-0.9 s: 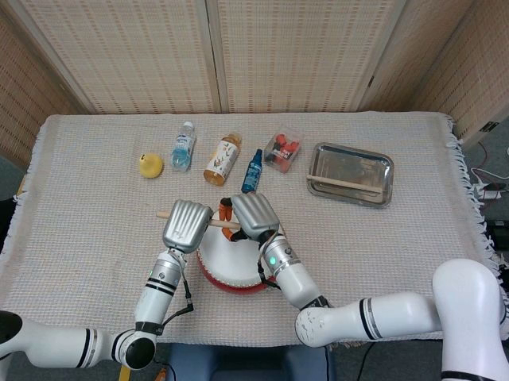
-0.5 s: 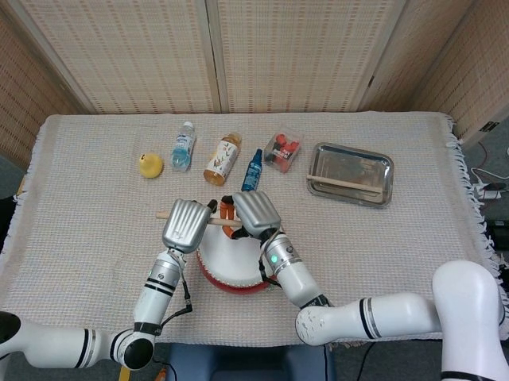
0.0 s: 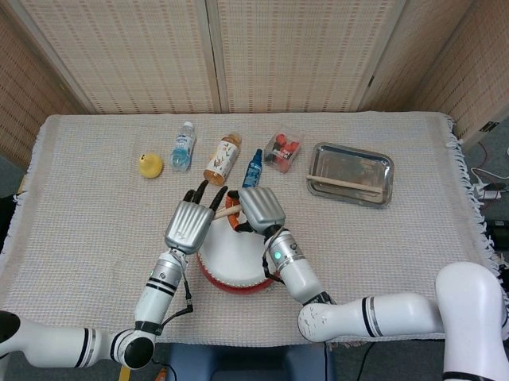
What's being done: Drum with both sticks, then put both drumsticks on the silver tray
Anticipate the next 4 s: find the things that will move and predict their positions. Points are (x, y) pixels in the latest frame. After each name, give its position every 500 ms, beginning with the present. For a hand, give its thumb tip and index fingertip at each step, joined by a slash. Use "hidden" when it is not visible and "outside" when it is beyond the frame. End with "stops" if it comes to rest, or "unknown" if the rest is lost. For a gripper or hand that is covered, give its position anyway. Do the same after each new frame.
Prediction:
wooden drumstick: (216, 215) (219, 213) (240, 206) (303, 184) (342, 170) (349, 167) (343, 163) (344, 160) (341, 172)
left hand: (209, 221)/(226, 187) (192, 217)/(207, 182) (170, 215)/(186, 176) (146, 220)/(160, 174) (128, 227)/(138, 181) (119, 231)/(126, 185) (116, 230)/(122, 185) (98, 230)/(103, 183) (75, 245)/(74, 198)
right hand: (231, 217)/(229, 206) (240, 214)/(239, 202) (265, 206)/(264, 194) (326, 190)/(327, 178) (362, 177)/(363, 166) (366, 173)/(367, 162) (359, 176)/(367, 146) (366, 181)/(370, 142) (419, 240)/(425, 193)

